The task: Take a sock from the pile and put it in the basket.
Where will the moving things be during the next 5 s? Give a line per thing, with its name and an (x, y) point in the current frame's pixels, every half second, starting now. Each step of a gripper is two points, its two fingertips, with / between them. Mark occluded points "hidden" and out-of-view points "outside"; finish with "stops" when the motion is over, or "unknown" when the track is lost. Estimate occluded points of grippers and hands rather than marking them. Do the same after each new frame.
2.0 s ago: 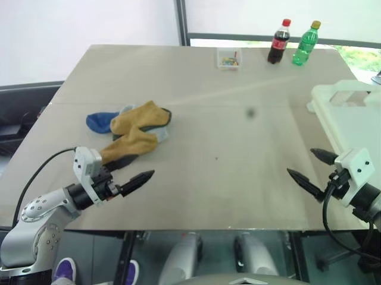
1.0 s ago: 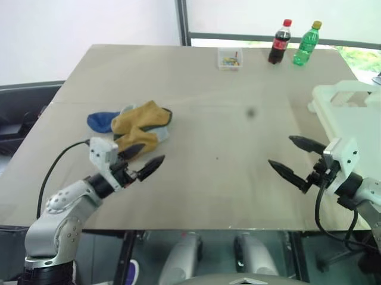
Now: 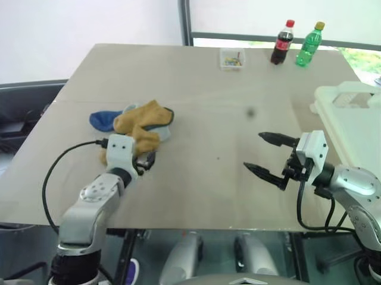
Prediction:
mustard yellow sock: (131, 145) (137, 148) (180, 162) (222, 167) (230, 168) (233, 169) (230, 179) (234, 183) stops
left gripper: (129, 148)/(154, 152) (142, 154)/(152, 156) (188, 168)/(192, 171) (225, 172)/(234, 179) (218, 167)/(232, 179) (196, 156)/(209, 164) (200, 169)/(206, 173) (193, 165)/(202, 169) (170, 147)/(185, 150) (146, 128)/(168, 131) (144, 123)/(163, 126)
right gripper: (258, 134)/(243, 163) (260, 136)/(244, 164) (261, 138)/(245, 165) (274, 139)/(255, 165) (274, 148)/(255, 169) (254, 161)/(242, 172) (255, 174)/(247, 180) (259, 169)/(248, 180) (259, 155)/(245, 173) (259, 142)/(242, 165) (259, 139)/(242, 164)

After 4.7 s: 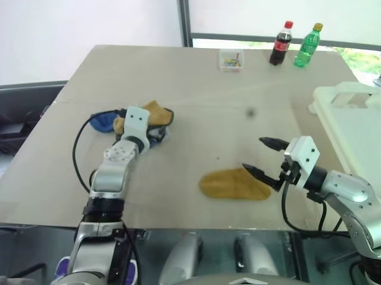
mustard yellow sock: (142, 119) (143, 118) (143, 118) (143, 118) (144, 118) (144, 117) (144, 116) (145, 116) (145, 117) (144, 116) (155, 123)
left gripper: (142, 125)/(165, 127) (146, 123)/(161, 125) (150, 120)/(157, 122) (146, 119)/(163, 122) (145, 117)/(167, 119) (149, 116)/(162, 118) (152, 115)/(157, 117) (150, 115)/(160, 117) (148, 116)/(165, 118) (152, 112)/(162, 114) (168, 122)/(173, 124)
right gripper: (259, 139)/(242, 164) (259, 139)/(242, 164) (260, 139)/(243, 164) (258, 140)/(241, 165) (257, 140)/(240, 166) (257, 141)/(240, 167) (256, 137)/(239, 163) (253, 129)/(236, 158) (253, 128)/(236, 156) (253, 130)/(236, 158) (253, 132)/(236, 160)

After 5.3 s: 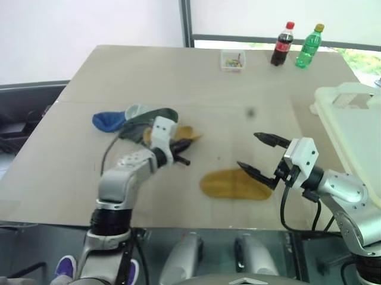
mustard yellow sock: (171, 135) (200, 143) (223, 150) (220, 150) (222, 148) (223, 148) (226, 151) (233, 179) (233, 181) (235, 182) (238, 182)
left gripper: (188, 139)/(193, 141) (204, 138)/(212, 144) (210, 136)/(222, 146) (187, 145)/(201, 151) (190, 142)/(209, 150) (196, 145)/(200, 147) (201, 145)/(205, 147) (202, 175)/(207, 178) (201, 169)/(208, 176) (200, 169)/(210, 180) (197, 173)/(207, 184)
right gripper: (254, 134)/(237, 162) (259, 135)/(241, 157) (257, 132)/(239, 149) (246, 142)/(230, 153) (240, 148)/(236, 150) (240, 149)/(237, 150) (246, 147)/(239, 150) (258, 173)/(251, 178) (257, 180)/(250, 186) (259, 178)/(253, 183) (260, 172)/(257, 175)

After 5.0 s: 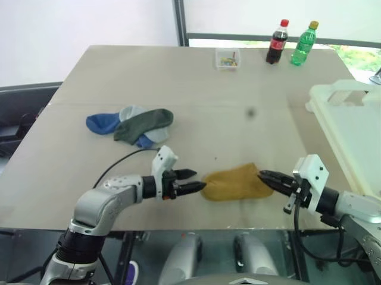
mustard yellow sock: (237, 185) (237, 186) (238, 187) (246, 190) (251, 190) (259, 189) (254, 186) (247, 185) stops
mustard yellow sock: (238, 182) (238, 184) (239, 185) (246, 188) (251, 188) (260, 186) (255, 185) (247, 183) stops
left gripper: (197, 173)/(207, 184) (199, 179)/(208, 191) (218, 185)/(227, 199) (239, 174)/(248, 186) (260, 176)/(270, 188) (264, 174)/(276, 187) (258, 173)/(270, 190) (242, 169)/(248, 189) (239, 170)/(243, 189) (221, 164)/(227, 184) (204, 159)/(210, 179)
right gripper: (260, 172)/(257, 175) (252, 178)/(249, 180) (252, 178)/(248, 181) (249, 183)/(246, 186) (254, 185)/(250, 188) (262, 185)/(258, 188) (280, 176)/(277, 179) (251, 156)/(248, 159) (248, 167)/(245, 171) (252, 168)/(244, 181) (257, 169)/(242, 191)

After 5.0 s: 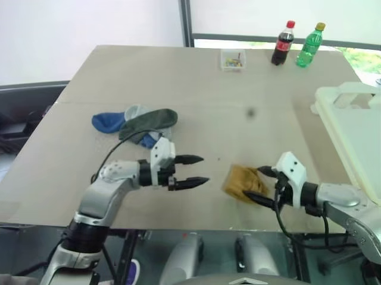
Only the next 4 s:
mustard yellow sock: (246, 185) (241, 183) (242, 182) (294, 108) (336, 90) (347, 109) (343, 111) stops
mustard yellow sock: (246, 183) (241, 182) (242, 181) (294, 106) (336, 89) (347, 108) (343, 110) stops
left gripper: (204, 159)/(210, 179) (198, 164)/(204, 186) (200, 160)/(207, 180) (204, 147)/(213, 167) (212, 130)/(224, 148) (217, 127)/(229, 145) (219, 126)/(230, 144) (199, 134)/(213, 153) (175, 148)/(192, 168)
right gripper: (257, 169)/(242, 191) (252, 169)/(236, 189) (249, 177)/(239, 184) (297, 106)/(292, 111) (338, 89)/(334, 92) (349, 107)/(345, 111) (345, 107)/(341, 111) (331, 122)/(321, 132) (303, 147)/(282, 167)

